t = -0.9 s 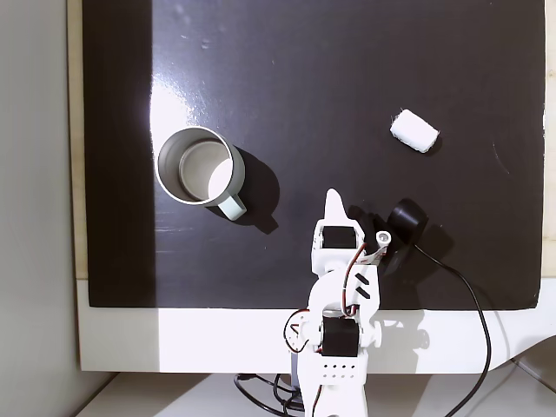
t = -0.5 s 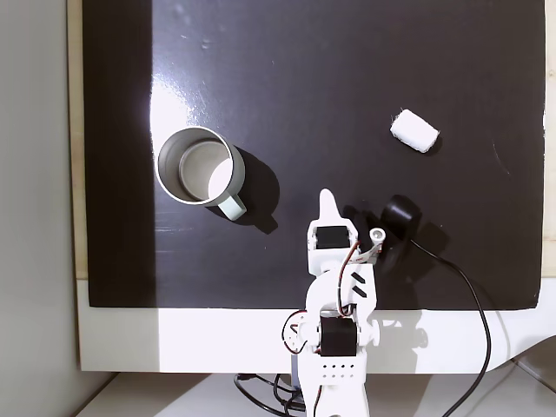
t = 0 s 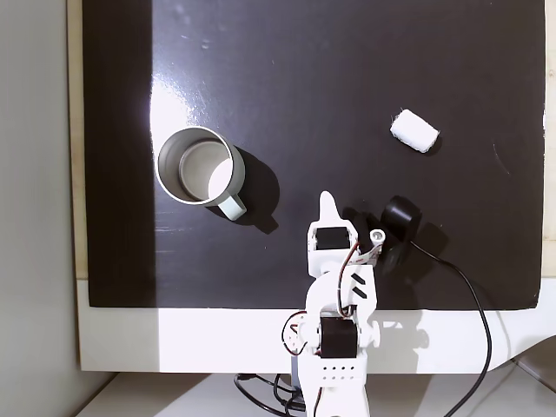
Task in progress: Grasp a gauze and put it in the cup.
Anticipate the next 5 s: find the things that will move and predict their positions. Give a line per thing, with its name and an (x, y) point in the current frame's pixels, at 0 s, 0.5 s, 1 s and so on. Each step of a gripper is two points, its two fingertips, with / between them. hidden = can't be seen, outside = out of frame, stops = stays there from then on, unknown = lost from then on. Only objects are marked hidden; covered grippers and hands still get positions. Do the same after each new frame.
white gauze roll: (414, 131) (414, 131) (414, 131) (414, 131) (414, 131) (414, 131) (414, 131) (415, 131) (416, 132) (417, 124) (390, 129)
gripper: (329, 192)/(329, 192) (337, 193)/(337, 193) (384, 168)/(388, 164) (411, 153)/(430, 139) (427, 148)/(471, 116) (412, 147)/(448, 115) (404, 139)/(436, 110) (403, 145)/(425, 125) (414, 140)/(418, 136) (420, 134)/(425, 129) (395, 139)/(400, 132)

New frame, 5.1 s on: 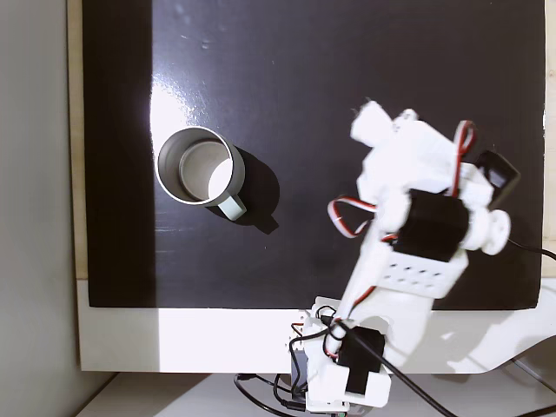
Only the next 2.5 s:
gripper: (384, 137)/(389, 131) (285, 139)/(287, 131) (233, 159)/(232, 151) (220, 161)/(218, 154) (198, 176)/(196, 169) (202, 171)/(187, 125)

